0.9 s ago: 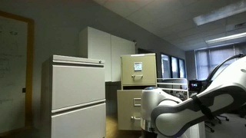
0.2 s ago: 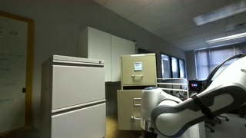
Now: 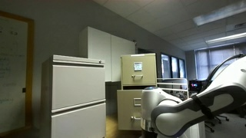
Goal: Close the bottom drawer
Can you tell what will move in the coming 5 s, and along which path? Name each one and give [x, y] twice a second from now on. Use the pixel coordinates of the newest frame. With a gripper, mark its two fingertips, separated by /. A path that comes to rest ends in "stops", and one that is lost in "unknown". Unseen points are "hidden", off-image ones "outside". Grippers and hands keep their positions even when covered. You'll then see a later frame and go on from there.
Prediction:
beige filing cabinet drawer: [141, 109] [141, 109] [141, 109] [141, 109] [141, 109] [140, 106] [140, 103] [140, 101] stops
gripper: outside outside [156, 135]/outside [154, 118]/[152, 120] [151, 103]/[151, 103] [149, 102]/[149, 102] [150, 101]/[150, 101] [153, 97]/[153, 97] [160, 94]/[159, 94] [161, 95]/[161, 95] [162, 97]/[162, 97]

